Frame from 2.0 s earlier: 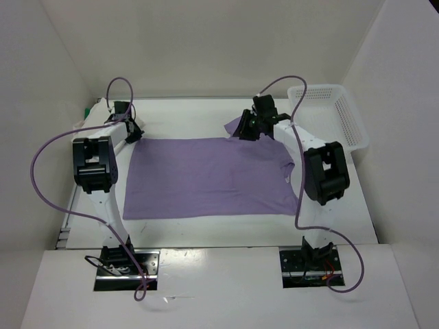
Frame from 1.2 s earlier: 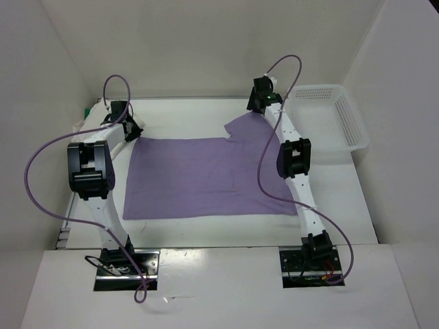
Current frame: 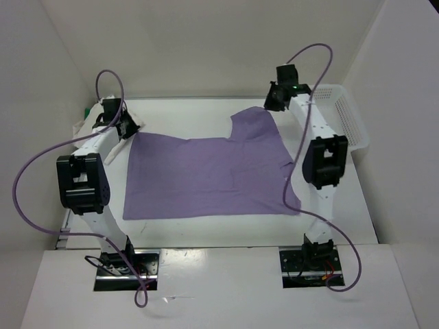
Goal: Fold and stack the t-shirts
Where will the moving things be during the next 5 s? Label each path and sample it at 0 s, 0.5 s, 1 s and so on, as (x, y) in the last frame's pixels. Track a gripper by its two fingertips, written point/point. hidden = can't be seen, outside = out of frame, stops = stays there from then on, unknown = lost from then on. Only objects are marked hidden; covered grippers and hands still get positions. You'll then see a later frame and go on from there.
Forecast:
purple t-shirt: (212, 172) (212, 179) (211, 186) stops
robot's left gripper: (136, 130)/(136, 130) (134, 144)/(134, 144) (128, 161)/(128, 161) (126, 167)/(127, 166) (138, 163)/(141, 160) (160, 170)/(164, 167) (161, 172)/(165, 170) (161, 172)/(165, 169) (161, 165)/(165, 162) (162, 163)/(166, 160) (163, 159)/(167, 156)
robot's right gripper: (266, 108)/(266, 108) (279, 142)/(279, 142) (284, 169)/(284, 169) (287, 180)/(290, 181) (278, 178)/(278, 178) (256, 170)/(262, 172) (251, 170)/(257, 172) (249, 179)/(249, 179) (233, 193)/(236, 194) (253, 195)/(253, 195) (256, 207)/(256, 207)

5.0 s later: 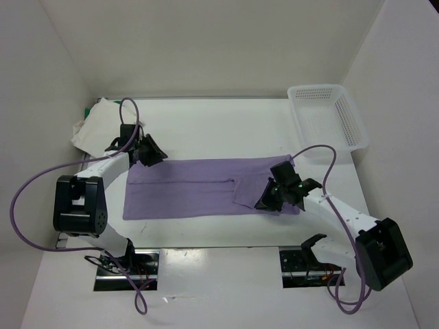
purple t-shirt: (211, 187) (211, 187) (203, 178) (189, 165) (190, 166) (193, 169) (201, 179) (213, 182) (212, 181) (206, 173) (198, 164)
robot's left gripper: (163, 159)/(167, 156) (171, 160)/(174, 158) (184, 158)/(187, 156) (179, 159)/(181, 158) (165, 157)/(167, 155) (167, 158)/(170, 156) (176, 146)/(181, 143) (201, 133)/(211, 131) (225, 125)/(225, 125) (189, 108)/(189, 107) (179, 128)/(187, 123)
robot's right gripper: (256, 207)/(256, 207) (258, 182)/(258, 182) (241, 153)/(241, 153) (209, 107)/(209, 107) (202, 182)/(209, 183) (192, 181)/(197, 184) (220, 200)/(220, 200) (242, 189)/(248, 192) (242, 184)/(249, 187) (244, 184)/(253, 188) (225, 192)/(234, 196)

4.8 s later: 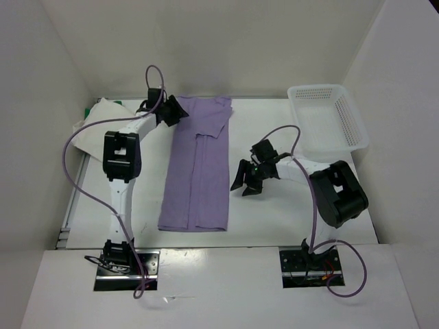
purple t-shirt: (198, 164) (199, 164) (208, 165) (209, 165) (209, 165) (208, 165) (208, 161) (208, 145) (209, 140) stops
robot's left gripper: (180, 120)/(188, 115) (170, 164)/(175, 161) (172, 200)/(179, 196) (171, 234)/(181, 227) (176, 233)/(184, 227) (182, 228)/(182, 228) (182, 204)/(182, 204) (178, 156)/(178, 156) (178, 145)/(181, 143) (191, 147)/(195, 143) (199, 176)/(202, 173)
robot's right gripper: (231, 189)/(242, 194) (227, 191)/(227, 191) (242, 189)/(249, 193) (242, 216)/(250, 220) (243, 221)/(248, 224) (244, 223)/(244, 223) (244, 199)/(244, 199) (240, 149)/(240, 149) (235, 139)/(236, 139) (241, 147)/(241, 147) (234, 174)/(234, 174)

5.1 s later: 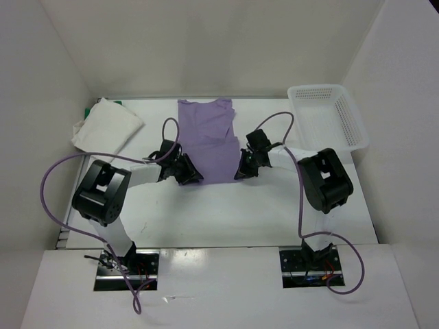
purple t-shirt: (208, 142) (210, 157) (210, 158) (210, 158) (212, 163) (212, 165) (212, 159) (215, 154) stops
robot's left gripper: (199, 181)/(202, 178) (183, 194)/(192, 188) (177, 207)/(185, 200) (178, 200)/(178, 200) (178, 203)/(178, 203) (177, 170)/(177, 170) (178, 140)/(178, 140) (172, 131)/(177, 126) (210, 159)/(215, 156) (202, 179)/(208, 175) (175, 167)/(189, 157)
robot's right gripper: (235, 178)/(235, 178) (237, 193)/(240, 194) (240, 199)/(248, 202) (241, 199)/(241, 199) (245, 204)/(245, 204) (249, 180)/(249, 180) (244, 139)/(244, 139) (241, 133)/(241, 133) (239, 139)/(239, 139) (231, 167)/(231, 167) (230, 157)/(236, 159)

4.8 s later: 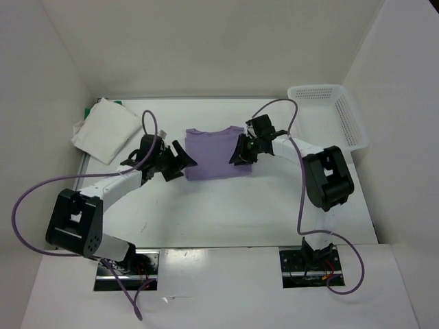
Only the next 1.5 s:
purple t-shirt: (217, 154) (222, 154) (219, 147) (174, 110)
robot's left gripper: (184, 174)/(196, 164) (182, 159)/(194, 150) (209, 145)/(209, 145) (132, 101)/(133, 99)
robot's right gripper: (230, 162)/(234, 164) (239, 164)/(246, 166) (253, 159)/(259, 162) (253, 163)/(259, 166)

